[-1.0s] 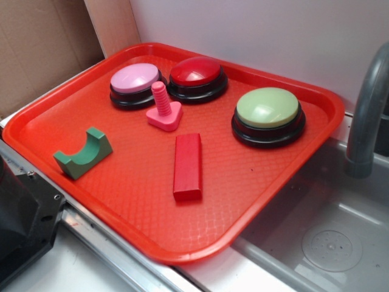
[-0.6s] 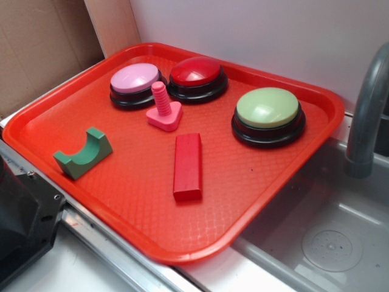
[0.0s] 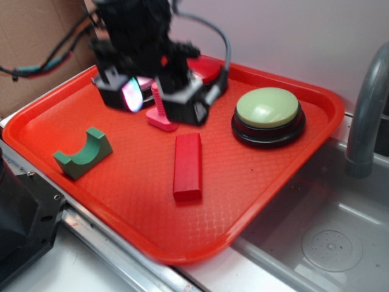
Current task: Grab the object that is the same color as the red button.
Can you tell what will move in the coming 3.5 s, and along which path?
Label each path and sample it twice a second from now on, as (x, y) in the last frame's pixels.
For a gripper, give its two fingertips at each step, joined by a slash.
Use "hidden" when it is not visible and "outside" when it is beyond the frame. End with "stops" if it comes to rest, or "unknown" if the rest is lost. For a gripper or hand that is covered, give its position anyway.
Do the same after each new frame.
red rectangular block: (188, 167) (187, 167) (184, 168) (172, 151) (124, 68) (85, 1) hidden (58, 6)
robot's right gripper: (135, 107)/(186, 117) (155, 167)/(201, 177) (170, 177)/(216, 185) (170, 190)/(207, 200) (148, 107)/(175, 114) outside outside (67, 16)/(90, 28)

